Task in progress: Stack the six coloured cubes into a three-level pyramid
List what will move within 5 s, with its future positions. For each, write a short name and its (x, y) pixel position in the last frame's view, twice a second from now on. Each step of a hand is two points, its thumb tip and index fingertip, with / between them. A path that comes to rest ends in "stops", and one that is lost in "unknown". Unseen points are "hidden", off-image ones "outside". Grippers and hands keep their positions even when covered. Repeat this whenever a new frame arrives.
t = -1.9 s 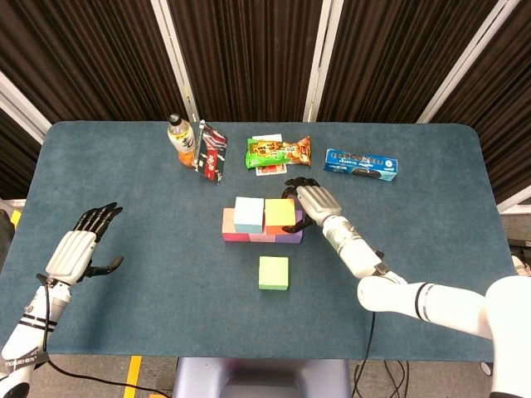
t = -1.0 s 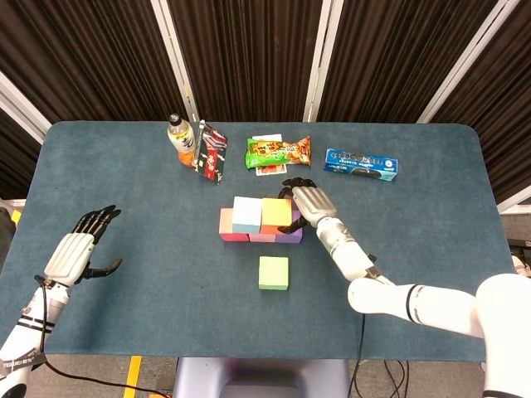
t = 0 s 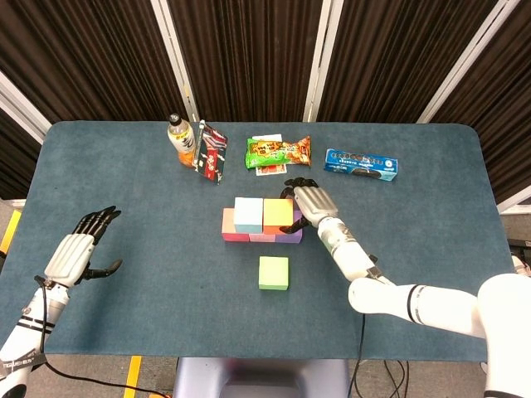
right robot hand: (280, 228)/(280, 199) (279, 228)/(280, 198) (279, 228)/(280, 198) (278, 228)/(278, 197) (279, 227)/(277, 192) (284, 230)/(282, 186) (307, 241)/(305, 188) (331, 278)/(325, 230) (299, 298)/(289, 255) (291, 291)/(282, 248) (283, 288)/(279, 253)

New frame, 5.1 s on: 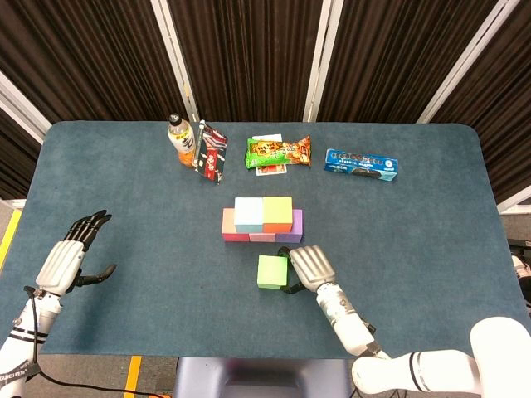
green cube: (272, 272) (282, 255) (275, 210) (266, 204) stops
right robot hand: (281, 288)/(279, 255) (292, 273)/(288, 236) (285, 226)/(280, 187) (277, 218)/(272, 183) (272, 216)/(267, 182) (271, 218)/(266, 184) (270, 217)/(265, 183) (270, 217)/(265, 183) (271, 218)/(266, 184) (272, 217)/(268, 183) (274, 215)/(266, 180)

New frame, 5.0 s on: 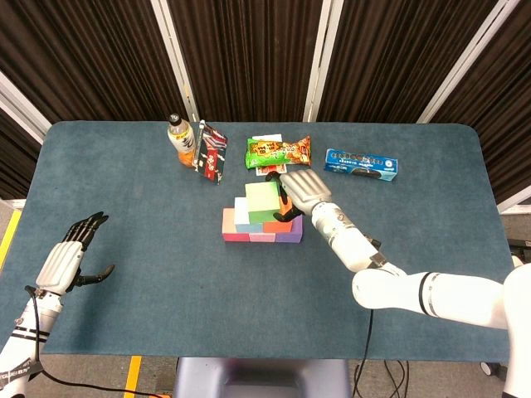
right robot hand: (274, 215)/(266, 180) (277, 221)/(269, 179) (287, 222)/(278, 177) (291, 209)/(283, 190) (292, 206)/(285, 200) (291, 212)/(286, 206) (291, 214)/(285, 207) (285, 210)/(278, 202) (283, 214)/(277, 207) (283, 214)/(277, 207) (295, 211)/(288, 201)

